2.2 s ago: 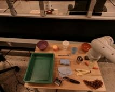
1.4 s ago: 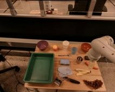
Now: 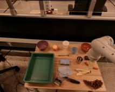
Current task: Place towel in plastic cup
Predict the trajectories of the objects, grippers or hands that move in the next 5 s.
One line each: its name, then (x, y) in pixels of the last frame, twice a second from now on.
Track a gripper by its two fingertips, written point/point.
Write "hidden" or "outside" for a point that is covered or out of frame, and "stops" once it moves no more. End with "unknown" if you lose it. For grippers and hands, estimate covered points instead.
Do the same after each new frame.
robot's right gripper: (90, 67)/(87, 54) (90, 67)/(87, 54) (90, 67)/(87, 54) (89, 69)/(85, 56) (86, 72)/(83, 59) (81, 76)/(78, 62) (77, 77)/(74, 63) (74, 79)/(71, 65) (72, 79)/(69, 66) (70, 80)/(67, 67) (69, 80)/(66, 68)

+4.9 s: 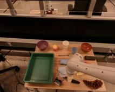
robot's right gripper: (69, 80)/(66, 67) (69, 79)/(67, 66) (69, 77)/(67, 64) (69, 76)/(67, 64) (69, 76)/(66, 64) (68, 76)/(65, 63) (67, 75)/(64, 63) (67, 75)/(64, 63) (67, 74)/(64, 63) (67, 75)/(63, 64) (67, 75)/(62, 65)

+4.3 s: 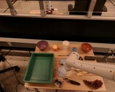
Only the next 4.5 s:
light blue towel: (64, 72) (64, 70) (64, 69) (64, 68) (64, 66) (64, 65) (64, 63) (65, 62) (65, 61) (65, 60)
robot's right gripper: (67, 75)/(63, 63) (67, 75)/(62, 64) (67, 75)/(62, 65) (65, 73)/(63, 68) (65, 70)/(64, 69) (65, 70)/(65, 69) (65, 67)/(64, 66) (65, 62)/(65, 62) (67, 58)/(67, 57) (68, 55)/(68, 54)

